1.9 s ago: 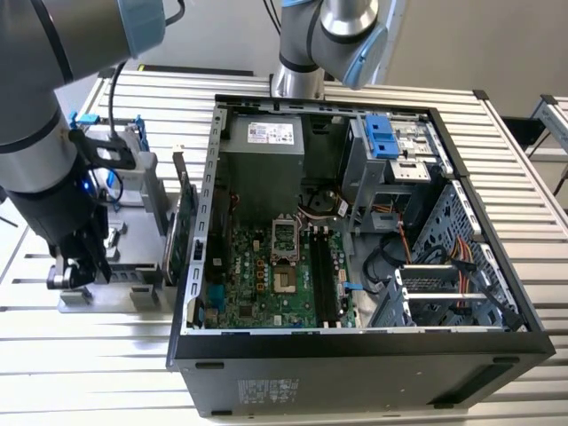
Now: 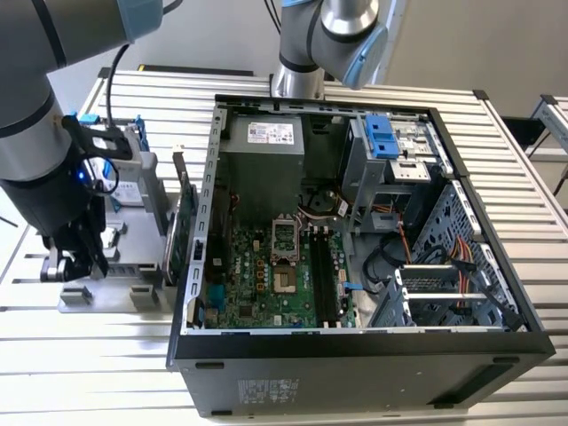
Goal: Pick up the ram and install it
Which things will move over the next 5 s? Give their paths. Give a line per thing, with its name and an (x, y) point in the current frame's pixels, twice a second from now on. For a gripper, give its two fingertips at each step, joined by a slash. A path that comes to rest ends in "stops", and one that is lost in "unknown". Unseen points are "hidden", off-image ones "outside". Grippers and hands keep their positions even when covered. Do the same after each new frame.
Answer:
RAM stick: (95, 269) (94, 268) (94, 266) (93, 265) (92, 264) (91, 263) (91, 262) (90, 260) stops
black robot gripper: (97, 276)/(98, 270) (96, 275)/(97, 269) (95, 273)/(96, 267) (94, 272)/(95, 265) (93, 270)/(94, 264) (92, 269)/(93, 263) (91, 268)/(92, 261) (91, 266)/(92, 260) stops

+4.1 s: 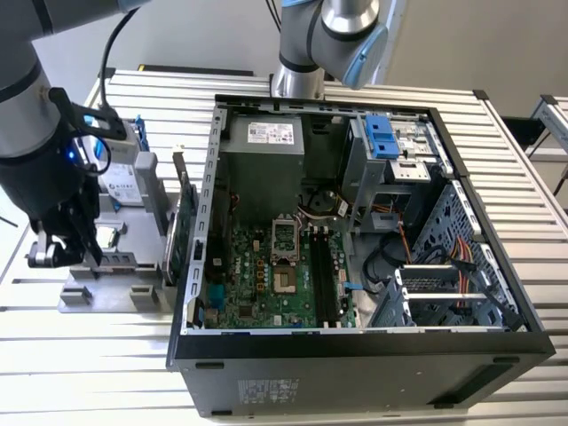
RAM stick: (89, 259) (88, 258) (87, 257) (87, 255) (86, 254) (85, 253) (84, 251) (83, 250) (83, 249) stops
black robot gripper: (90, 264)/(91, 258) (89, 263)/(90, 257) (88, 262)/(89, 256) (87, 261)/(88, 255) (87, 260)/(88, 253) (86, 258)/(87, 252) (85, 257)/(86, 250) (84, 255)/(85, 249) (83, 253)/(84, 247) stops

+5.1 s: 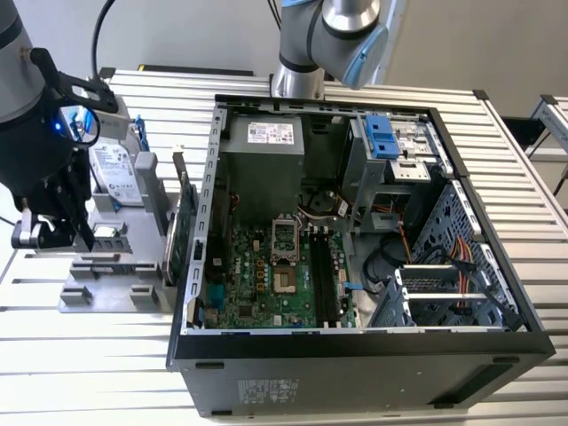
RAM stick: (80, 245) (79, 243) (78, 241) (77, 240) (76, 238) (75, 236) (74, 234) (73, 232) (72, 230) (70, 228) (69, 226)
black robot gripper: (81, 249)/(82, 243) (80, 248)/(81, 241) (79, 246)/(80, 240) (77, 245)/(78, 239) (76, 243)/(77, 237) (75, 242)/(76, 235) (74, 240)/(75, 233) (73, 238)/(74, 231) (72, 236)/(73, 229) (70, 233)/(72, 227) (69, 231)/(71, 225)

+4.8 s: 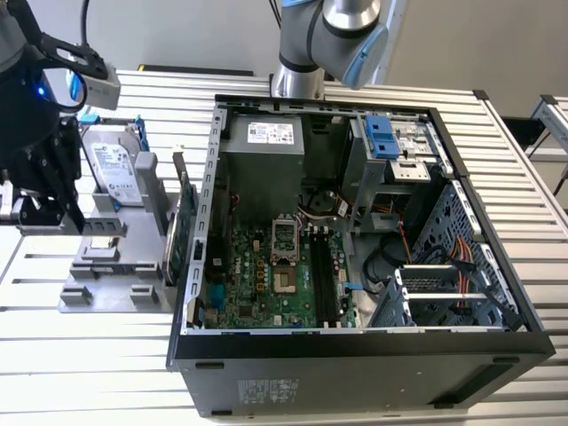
RAM stick: (69, 227) (68, 225) (67, 223) (66, 220) (65, 218) (63, 215) (62, 213) (60, 210) (59, 208) (57, 205) (55, 202)
black robot gripper: (69, 232)/(71, 225) (68, 229)/(70, 223) (67, 227)/(69, 221) (66, 225)/(68, 218) (65, 222)/(66, 216) (63, 220)/(65, 214) (61, 218)/(63, 211) (59, 216)/(61, 209) (58, 213)/(60, 206) (56, 210)/(58, 203) (55, 207)/(57, 200)

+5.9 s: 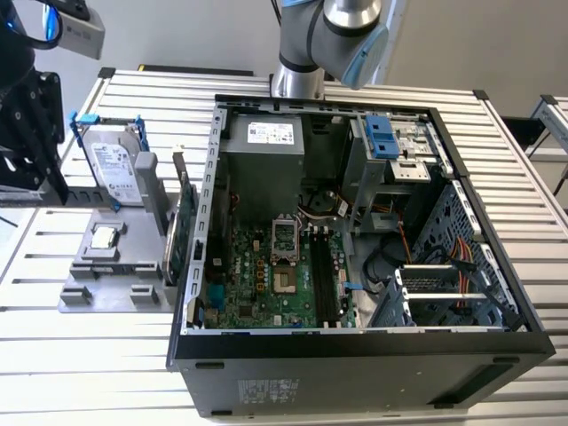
RAM stick: (52, 197) (51, 194) (49, 192) (48, 190) (46, 188) (46, 187) (47, 187) (51, 187) (56, 187) (60, 187) (65, 187)
black robot gripper: (52, 202)/(54, 195) (51, 200)/(52, 193) (49, 197)/(51, 190) (48, 194)/(50, 187) (47, 193)/(49, 186) (47, 193)/(49, 185) (48, 193)/(50, 185) (53, 193)/(54, 185) (57, 193)/(59, 185) (62, 193)/(64, 185) (66, 193)/(68, 185)

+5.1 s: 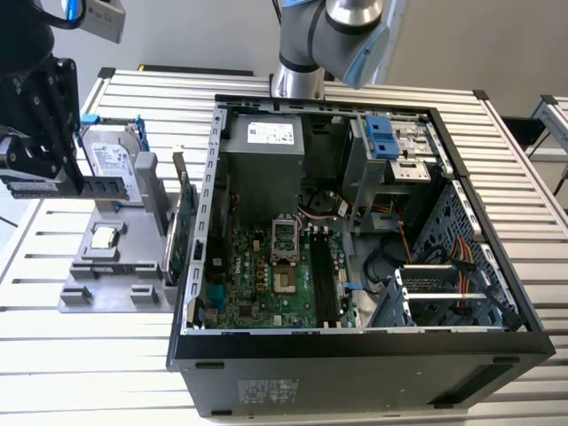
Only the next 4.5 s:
RAM stick: (66, 187) (71, 187) (77, 187) (83, 187) (89, 187) (95, 187) (101, 187) (107, 188) (113, 188) (116, 188)
black robot gripper: (67, 193)/(69, 185) (73, 193)/(75, 185) (80, 193)/(81, 185) (86, 193)/(88, 185) (93, 193)/(94, 186) (99, 193)/(101, 186) (105, 193)/(107, 186) (111, 193)/(113, 186) (117, 193)/(119, 186) (121, 193)/(122, 186)

